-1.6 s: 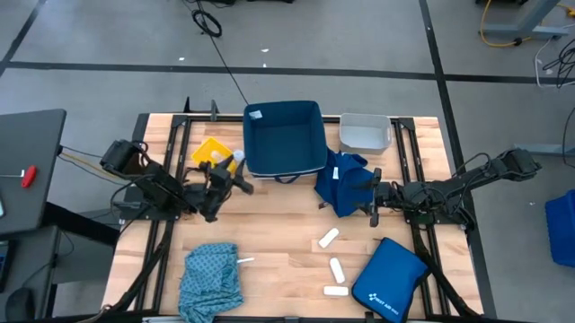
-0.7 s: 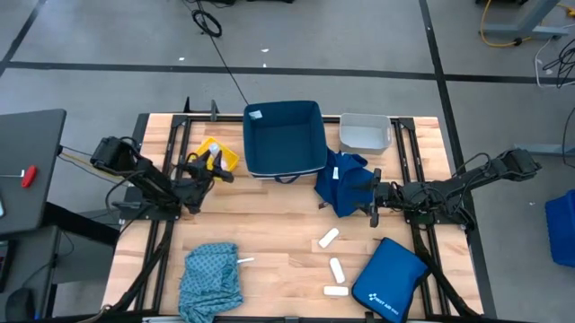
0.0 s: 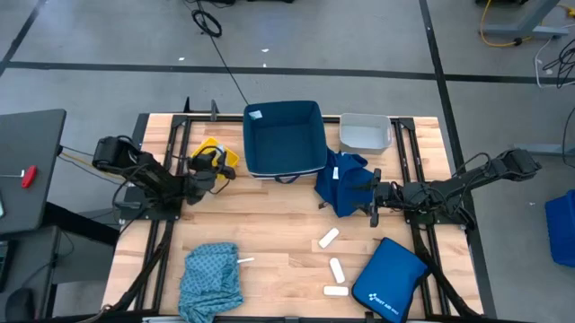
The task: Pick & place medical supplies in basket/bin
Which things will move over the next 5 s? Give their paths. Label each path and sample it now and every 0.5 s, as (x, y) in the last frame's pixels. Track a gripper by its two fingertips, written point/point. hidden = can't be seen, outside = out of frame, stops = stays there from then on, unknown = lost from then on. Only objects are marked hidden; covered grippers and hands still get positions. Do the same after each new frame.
white gauze roll: (329, 238) (329, 238) (329, 238) (329, 238) (329, 238) (329, 238) (328, 238) (327, 239) (325, 241) (312, 251) (314, 255)
robot's left gripper: (219, 151)/(226, 152) (221, 148)/(236, 152) (230, 146)/(244, 155) (265, 166)/(273, 185) (276, 173)/(281, 194) (280, 190)/(280, 211) stops
robot's right gripper: (347, 201)/(348, 188) (347, 201)/(348, 187) (347, 205)/(347, 190) (351, 216)/(347, 201) (335, 240)/(329, 224) (327, 245)/(323, 231) (329, 243)/(326, 230) (332, 244)/(328, 231) (327, 244)/(326, 243) (312, 254)/(312, 252) (310, 263)/(309, 261)

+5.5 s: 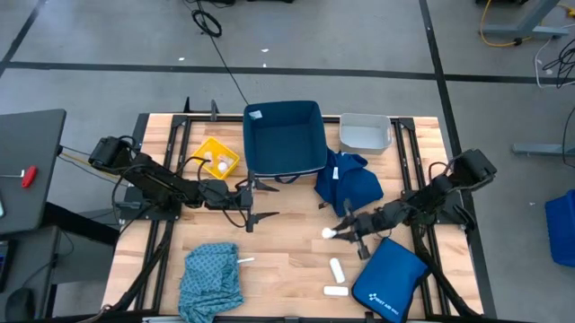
white gauze roll: (329, 233) (336, 178) (356, 138) (371, 127) (370, 131) (370, 131) (367, 133) stops
robot's right gripper: (328, 236)/(327, 234) (333, 181)/(334, 179) (353, 141)/(354, 140) (368, 129)/(370, 129) (368, 134)/(370, 134) (365, 135)/(373, 133) (365, 134)/(373, 132) (358, 135)/(370, 131) (345, 133)/(356, 128) (325, 197)/(324, 187) (329, 240)/(328, 227)

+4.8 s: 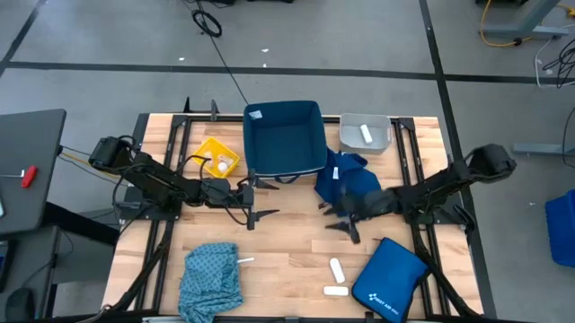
white gauze roll: (337, 270) (337, 270) (337, 270) (337, 270) (334, 269) (321, 275) (307, 281) (315, 266) (338, 236) (348, 192) (357, 149)
robot's right gripper: (325, 227)/(323, 215) (335, 254)/(335, 241) (338, 273)/(340, 261) (334, 277)/(337, 264) (336, 270)/(339, 259) (334, 264)/(334, 262) (306, 275)/(306, 273) (313, 281)/(312, 279) (334, 243)/(334, 241) (339, 194)/(340, 192) (353, 148)/(354, 147)

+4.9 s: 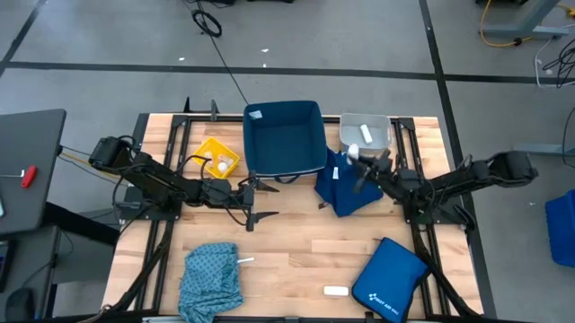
white gauze roll: (353, 153) (373, 134) (372, 133) (369, 133) (360, 139) stops
robot's right gripper: (348, 155)/(349, 154) (370, 135)/(371, 134) (368, 134)/(370, 134) (368, 135)/(372, 133) (363, 136)/(375, 132) (345, 142)/(354, 136) (328, 201)/(327, 189) (337, 243)/(335, 229) (340, 275)/(338, 260) (335, 296)/(333, 278) (340, 297)/(338, 280)

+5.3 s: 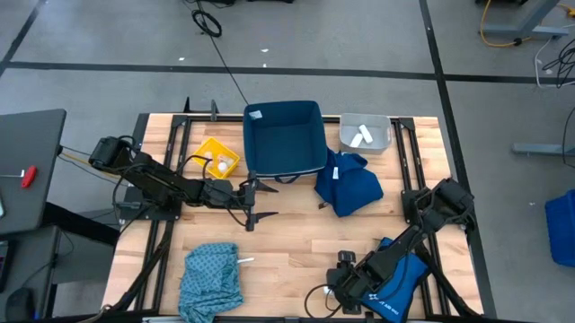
white gauze roll: (336, 291) (334, 282) (322, 277) (296, 294) (287, 315) (305, 286) (319, 210) (332, 152) (344, 144) (356, 136) (367, 128)
robot's right gripper: (339, 295)/(338, 279) (337, 280)/(337, 277) (323, 276)/(322, 274) (297, 294)/(296, 292) (287, 317)/(286, 315) (301, 289)/(299, 287) (314, 213)/(314, 211) (329, 154)/(330, 153) (357, 129)/(359, 129) (365, 130)/(366, 130) (361, 130)/(372, 128)

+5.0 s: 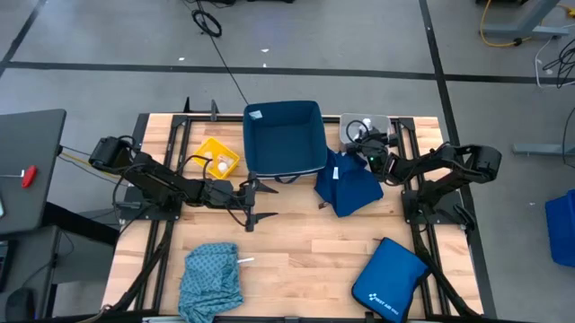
white gauze roll: (367, 128) (370, 136) (372, 145) stops
robot's right gripper: (361, 130)/(372, 128) (357, 129)/(370, 126) (329, 145)/(340, 135) (316, 191)/(323, 177) (330, 221)/(332, 205) (363, 213)/(366, 198) (366, 222)/(368, 208) (359, 217)/(362, 202) (353, 212)/(356, 195) (350, 205)/(352, 189) (349, 203)/(351, 194)

